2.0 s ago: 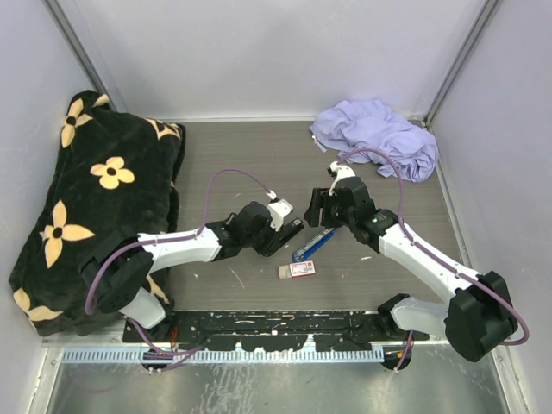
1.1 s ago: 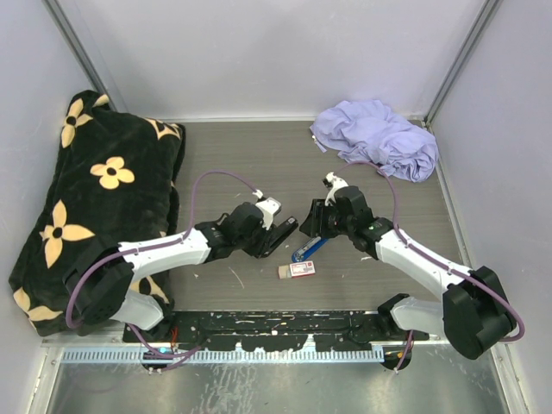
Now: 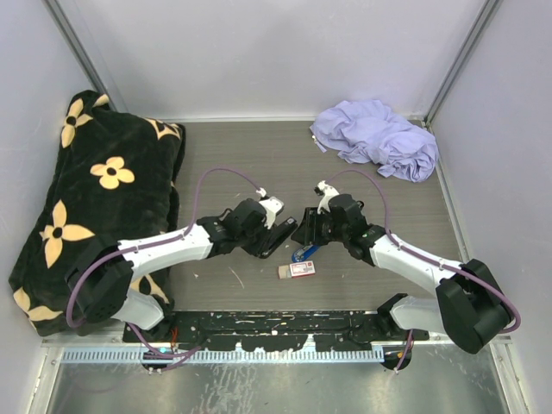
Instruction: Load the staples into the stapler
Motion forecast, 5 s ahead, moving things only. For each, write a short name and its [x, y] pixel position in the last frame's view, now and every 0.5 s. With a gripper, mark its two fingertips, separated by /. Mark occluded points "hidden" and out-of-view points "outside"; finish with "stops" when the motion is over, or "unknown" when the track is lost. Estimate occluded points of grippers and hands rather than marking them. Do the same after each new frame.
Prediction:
black stapler: [279, 237] [272, 233] [259, 222] [250, 214] stops
blue stapler: [327, 233] [327, 233] [327, 233] [327, 233] [327, 233] [327, 233] [327, 233] [322, 233] [316, 234] [310, 237] [310, 237]
robot's left gripper: [260, 242]/[266, 247] [258, 241]/[263, 246] [237, 226]/[244, 229] [224, 219]/[248, 228] [282, 224]/[300, 238] [317, 219]/[333, 234] [330, 217]/[345, 232] [337, 221]/[340, 226] [325, 225]/[329, 230] stops
robot's right gripper: [292, 237]/[301, 236] [294, 236]/[302, 235] [299, 235]/[308, 234] [308, 223]/[321, 222] [338, 211]/[355, 215] [345, 213]/[364, 218] [358, 211]/[377, 219] [363, 210]/[383, 220] [357, 211]/[378, 223] [353, 202]/[367, 214] [343, 208]/[355, 218]

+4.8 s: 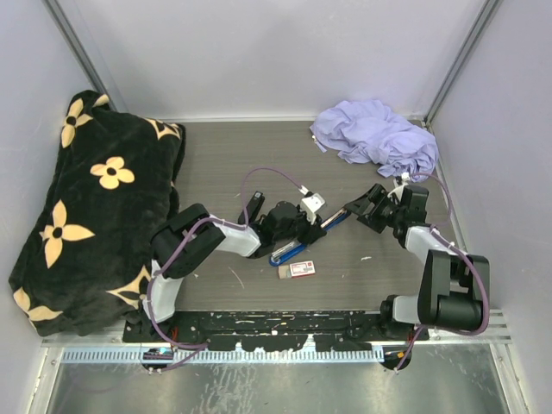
robot's left gripper: [322, 226]/[326, 231] [323, 227]/[327, 231] [323, 226]/[328, 231] [310, 208]/[324, 225] [269, 241]/[282, 256] [271, 243]/[283, 256] [280, 245]/[286, 252] stops
robot's right gripper: [345, 206]/[358, 217] [336, 209]/[347, 218] [337, 206]/[342, 210] [332, 202]/[339, 203] [326, 197]/[336, 197] [328, 197]/[338, 195] [325, 198]/[336, 196] [320, 204]/[331, 201] [317, 210]/[328, 207] [310, 216]/[323, 213] [310, 216]/[323, 213]

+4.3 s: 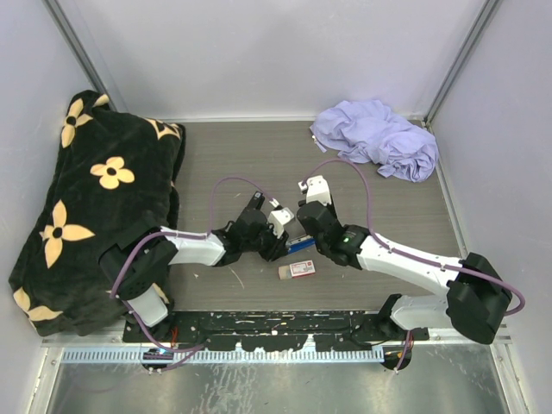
robot's left gripper: [283, 245]/[288, 252] [282, 244]/[287, 250] [283, 245]/[286, 249] [285, 247]/[287, 250] [285, 248]/[286, 249] [284, 247]/[285, 249] [284, 247]/[285, 249] [286, 247]/[289, 252] [271, 239]/[279, 246] [258, 245]/[264, 247] [263, 252]/[267, 253]
robot's right gripper: [310, 216]/[323, 212] [310, 216]/[323, 213] [309, 217]/[322, 214] [302, 220]/[317, 217] [299, 220]/[315, 216] [294, 218]/[316, 215] [293, 218]/[319, 213] [296, 220]/[325, 214] [281, 236]/[296, 230] [279, 240]/[291, 236] [282, 240]/[293, 236]

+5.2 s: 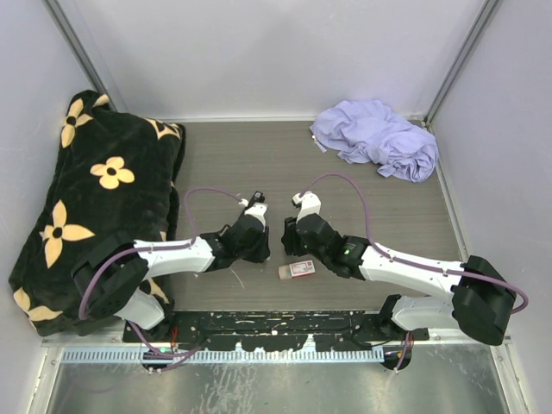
blue stapler: hidden hidden hidden [307, 242] [307, 242] [307, 242] [307, 242] [307, 242] [310, 244] [315, 246] [320, 250]
small silver staple strip: [268, 257] hidden hidden hidden hidden hidden hidden [281, 272] [284, 271] [288, 269] [290, 268]
robot's left gripper: [264, 251]/[269, 252] [267, 254]/[269, 255] [267, 255]/[268, 255] [275, 258]/[276, 259] [280, 270]/[281, 270] [283, 268]/[283, 268] [279, 268]/[284, 269] [272, 244]/[286, 247] [270, 235]/[282, 237] [269, 237]/[281, 238] [282, 233]/[297, 239]
robot's right gripper: [283, 239]/[294, 236] [285, 240]/[297, 236] [288, 239]/[299, 236] [289, 238]/[300, 235] [291, 237]/[302, 234] [294, 238]/[305, 235] [295, 238]/[306, 235] [297, 236]/[304, 236] [290, 234]/[295, 234] [296, 250]/[300, 250] [295, 224]/[310, 223]

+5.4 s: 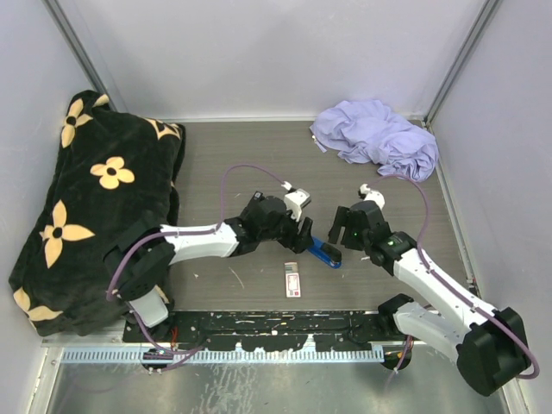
blue stapler: [322, 250] [322, 250] [322, 252] [319, 253] [307, 255] [291, 251] [296, 251] [300, 252] [304, 250] [307, 248] [308, 247]
robot's left gripper: [298, 231]/[313, 242] [325, 232]/[330, 250] [329, 244]/[331, 263] [325, 246]/[326, 254] [310, 251]/[311, 258] [292, 244]/[295, 251] [296, 241]/[298, 248] [299, 242]/[302, 249] [302, 247]/[304, 254] [302, 243]/[304, 250] [302, 234]/[308, 254]
robot's right gripper: [330, 234]/[353, 238] [333, 237]/[356, 243] [334, 234]/[357, 242] [337, 241]/[360, 249] [328, 233]/[352, 242] [316, 238]/[334, 245] [307, 234]/[320, 239] [304, 237]/[316, 245] stops

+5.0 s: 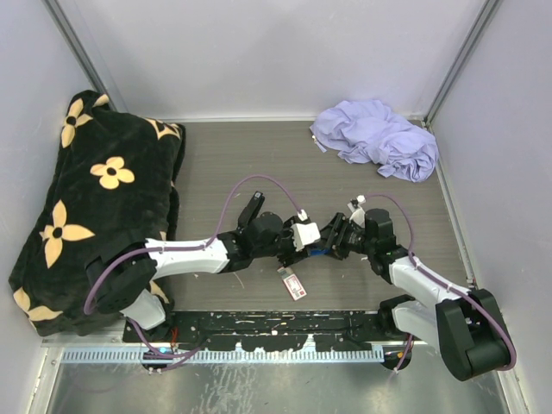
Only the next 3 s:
blue stapler: [308, 247] [308, 244] [304, 232] [300, 220] [294, 214] stops
robot's left gripper: [302, 236]/[308, 254] [284, 223]/[296, 248] [256, 213]/[275, 229] [232, 209]/[257, 222] [224, 210]/[250, 221] [190, 205]/[219, 205] [153, 216]/[182, 209]
robot's right gripper: [306, 241]/[313, 247] [308, 238]/[315, 244] [307, 226]/[315, 231] [296, 214]/[305, 217] [293, 217]/[309, 220] [319, 210]/[343, 213] [372, 204]/[399, 215]

